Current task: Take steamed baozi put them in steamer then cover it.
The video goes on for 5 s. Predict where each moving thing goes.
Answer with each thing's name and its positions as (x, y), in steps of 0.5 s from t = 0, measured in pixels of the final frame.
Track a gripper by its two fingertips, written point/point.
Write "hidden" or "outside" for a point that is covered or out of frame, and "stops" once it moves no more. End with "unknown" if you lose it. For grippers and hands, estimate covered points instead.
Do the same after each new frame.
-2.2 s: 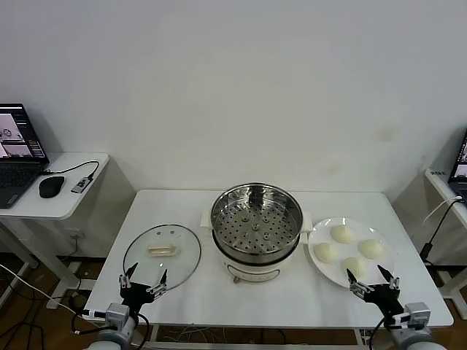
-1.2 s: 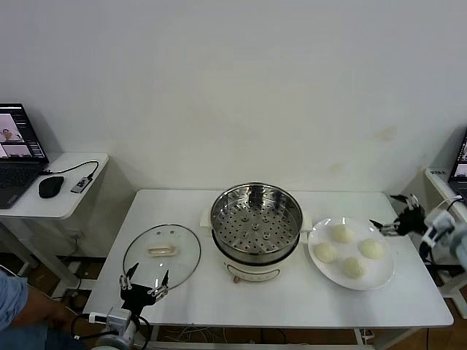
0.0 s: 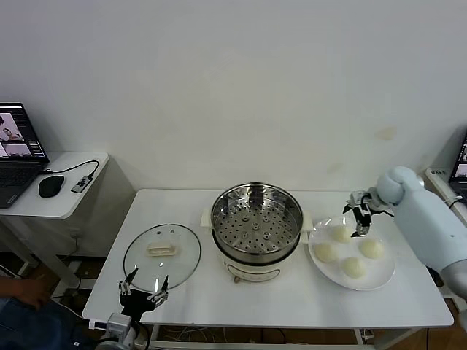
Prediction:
white baozi: (342, 233) (342, 233) (342, 233) (342, 233) (343, 229) (340, 209) (306, 188) (273, 179) (257, 190) (254, 199) (253, 201)
robot's right gripper: (345, 217)/(352, 240) (343, 220)/(350, 242) (342, 224)/(348, 245) (344, 227)/(348, 245) (347, 224)/(350, 239) (341, 199)/(345, 214) (296, 173)/(305, 187) (259, 176)/(275, 186) (249, 192)/(265, 198) (249, 201)/(264, 206) (247, 204)/(263, 209)

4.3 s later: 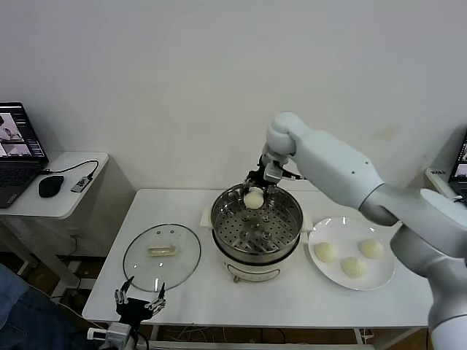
robot's left gripper: (135, 278)/(165, 284) (136, 278)/(166, 285) (137, 278)/(167, 285) (138, 277)/(168, 284) (143, 275)/(173, 283) (144, 276)/(174, 283) (144, 277)/(174, 284) (144, 280)/(173, 287) stops
robot's right gripper: (248, 198)/(264, 203) (249, 204)/(264, 209) (245, 202)/(263, 209) (247, 186)/(269, 201) (299, 173)/(308, 199) (347, 201)/(351, 228) (347, 229)/(351, 254) (331, 236)/(336, 261) (327, 239)/(333, 262) (324, 241)/(330, 264) (325, 246)/(329, 263)

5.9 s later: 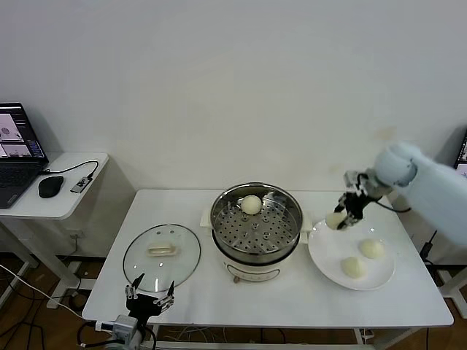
white baozi: (336, 220) (301, 195) (261, 203) (240, 214) (234, 222) (233, 225) stops
robot's right gripper: (335, 212)/(338, 225) (296, 190)/(299, 204) (253, 200)/(256, 213) (238, 214)/(240, 226) (234, 219)/(236, 230) (234, 211)/(238, 233) (271, 197)/(276, 221) (334, 211)/(343, 237) (360, 241)/(370, 268) (358, 251)/(368, 276) (355, 253)/(364, 278)

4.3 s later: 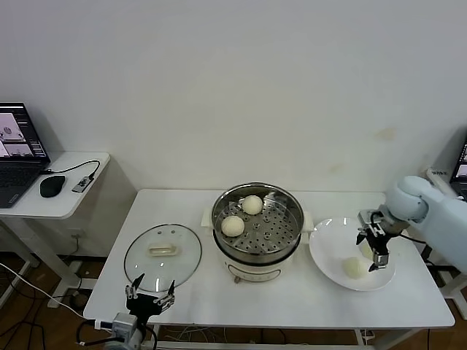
white baozi: (354, 267) (354, 267) (354, 267) (354, 267) (356, 265) (359, 251) (341, 214) (297, 196) (272, 204) (261, 223) (259, 237)
robot's left gripper: (145, 275)/(175, 282) (146, 277)/(175, 284) (147, 279)/(175, 286) (147, 280)/(176, 287) (147, 280)/(176, 286) (148, 278)/(176, 284) (144, 273)/(174, 279) (139, 271)/(169, 277) stops
robot's right gripper: (360, 248)/(370, 274) (356, 252)/(366, 277) (355, 256)/(364, 280) (354, 257)/(362, 282) (355, 260)/(361, 278) (361, 252)/(366, 268) (339, 205)/(344, 221) (287, 185)/(300, 198) (262, 205)/(280, 211) (253, 226)/(271, 227) (251, 240)/(270, 240)

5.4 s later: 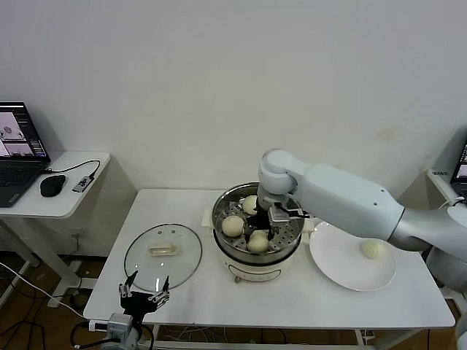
white baozi: (372, 249) (372, 249) (372, 249) (372, 249) (372, 249) (372, 249) (372, 249) (372, 249) (372, 246) (371, 238) (345, 206)
robot's left gripper: (138, 272)/(169, 278) (140, 271)/(170, 277) (143, 267)/(173, 273) (144, 272)/(174, 278) (145, 274)/(175, 281) (145, 277)/(174, 283) (146, 279)/(175, 285) (146, 279)/(175, 286) (146, 279)/(175, 286) (145, 277)/(174, 283) (140, 273)/(169, 280)
robot's right gripper: (249, 245)/(269, 245) (250, 224)/(278, 230) (309, 195)/(327, 219) (361, 209)/(370, 234) (374, 224)/(382, 248) (373, 233)/(382, 256) (371, 237)/(379, 260) (373, 239)/(380, 262) (373, 242)/(378, 260) (372, 233)/(376, 250) (348, 198)/(352, 216)

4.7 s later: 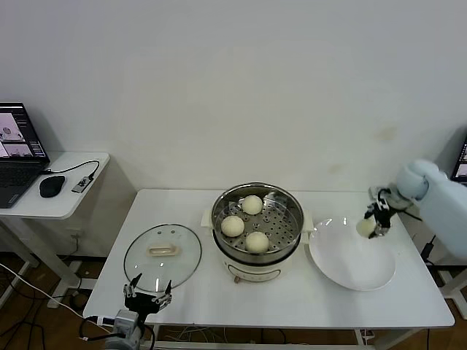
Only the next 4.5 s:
white baozi: (368, 227) (334, 195) (298, 194) (281, 208) (279, 220) stops
robot's left gripper: (143, 275)/(172, 282) (139, 272)/(169, 279) (139, 266)/(169, 274) (141, 265)/(171, 272) (143, 266)/(173, 273) (143, 264)/(173, 272) (139, 258)/(170, 264) (140, 257)/(171, 262) (140, 248)/(170, 254) (137, 238)/(160, 253)
robot's right gripper: (368, 222)/(372, 239) (335, 190)/(340, 208) (299, 187)/(304, 205) (280, 203)/(285, 220) (280, 215)/(284, 232) (283, 208)/(288, 231) (290, 170)/(287, 195) (333, 138)/(312, 159) (379, 176)/(350, 181) (401, 221)/(371, 219)

